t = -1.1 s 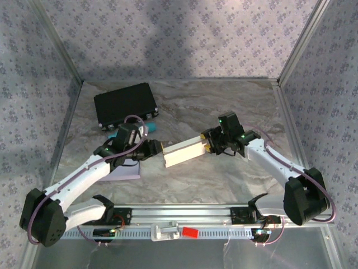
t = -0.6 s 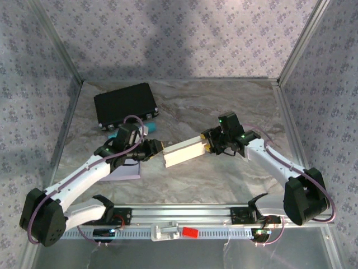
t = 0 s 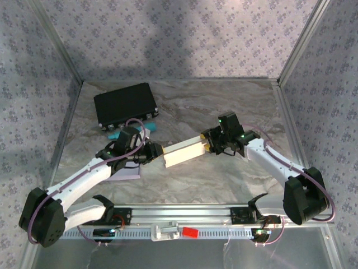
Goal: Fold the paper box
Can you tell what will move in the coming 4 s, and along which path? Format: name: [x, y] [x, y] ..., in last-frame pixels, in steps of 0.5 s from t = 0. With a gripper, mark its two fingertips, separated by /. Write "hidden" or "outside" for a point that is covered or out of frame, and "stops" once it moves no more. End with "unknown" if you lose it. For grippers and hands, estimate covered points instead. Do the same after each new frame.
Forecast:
white paper box: [185, 151] [185, 152] [187, 151] [191, 153] [194, 157] [194, 161] stops
robot's left gripper: [161, 154]/[164, 152] [162, 156]/[164, 155] [164, 155]/[166, 155] [165, 155]/[167, 154] [171, 179]/[174, 180] [139, 139]/[159, 137] [92, 148]/[113, 143] [103, 133]/[122, 132] [102, 130]/[121, 128]
robot's right gripper: [202, 137]/[205, 145] [202, 137]/[205, 145] [207, 137]/[212, 146] [209, 139]/[212, 145] [225, 167]/[230, 174] [241, 133]/[258, 146] [242, 143]/[262, 147] [241, 131]/[260, 133] [241, 127]/[260, 129]

